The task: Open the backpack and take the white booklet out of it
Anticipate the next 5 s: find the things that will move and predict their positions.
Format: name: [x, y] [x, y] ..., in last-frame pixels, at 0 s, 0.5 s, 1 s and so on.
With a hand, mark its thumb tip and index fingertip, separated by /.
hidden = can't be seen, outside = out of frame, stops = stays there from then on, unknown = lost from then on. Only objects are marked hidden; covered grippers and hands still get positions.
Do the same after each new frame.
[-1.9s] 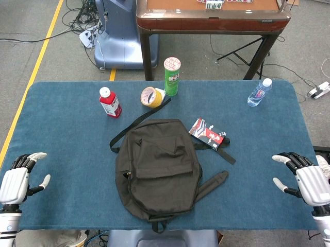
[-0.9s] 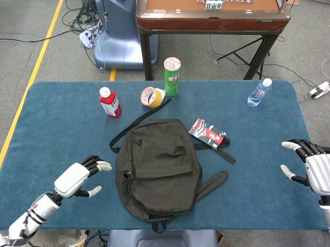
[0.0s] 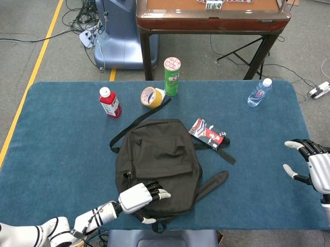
black backpack: [158, 169] [158, 169] [158, 169] [158, 169] [159, 171] [160, 178] [161, 181] stops
white booklet with yellow stripe: hidden hidden hidden [166, 175] hidden [168, 185] stops
left robot hand: [156, 221]/[171, 196] [162, 211]/[177, 189] [160, 192]/[167, 175] [153, 182]/[157, 172] [157, 186]/[162, 181] [166, 190]/[171, 186] [153, 162]/[158, 158] [146, 151]/[151, 147] [143, 149]/[147, 145] [141, 148]/[145, 144] [140, 148]/[144, 144]
right robot hand: [284, 165]/[285, 143] [287, 165]/[289, 143] [287, 165]/[289, 143] [287, 165]/[288, 143] [281, 168]/[281, 146] [274, 173]/[272, 151] [240, 194]/[229, 175] [205, 211]/[191, 195] [186, 213]/[172, 199] [178, 211]/[163, 195] [173, 210]/[159, 195]

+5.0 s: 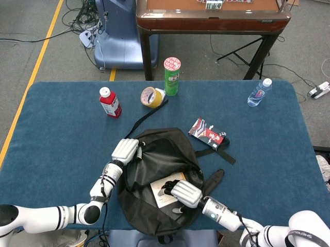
white booklet with yellow stripe: [168, 185] [168, 185] [168, 183] [168, 178] [170, 177] [177, 186] [192, 180] [205, 154] [201, 152] [181, 169] [164, 174]
left robot hand: [140, 148]/[144, 144] [139, 148]/[143, 144] [138, 147]/[141, 143] [137, 146]/[141, 143] [135, 145]/[138, 140] [133, 144]/[137, 140] [135, 149]/[139, 144] [146, 163]/[147, 153] [145, 157]/[146, 140] [133, 143]/[128, 126] [128, 143]/[124, 125]
right robot hand: [173, 210]/[159, 195] [170, 208]/[156, 193] [168, 203]/[157, 189] [164, 192]/[158, 186] [165, 187]/[160, 182] [179, 183]/[171, 176] [197, 168]/[188, 160] [214, 141]/[206, 133] [207, 137]/[200, 129] [179, 148]/[174, 141] [180, 139]/[169, 115]

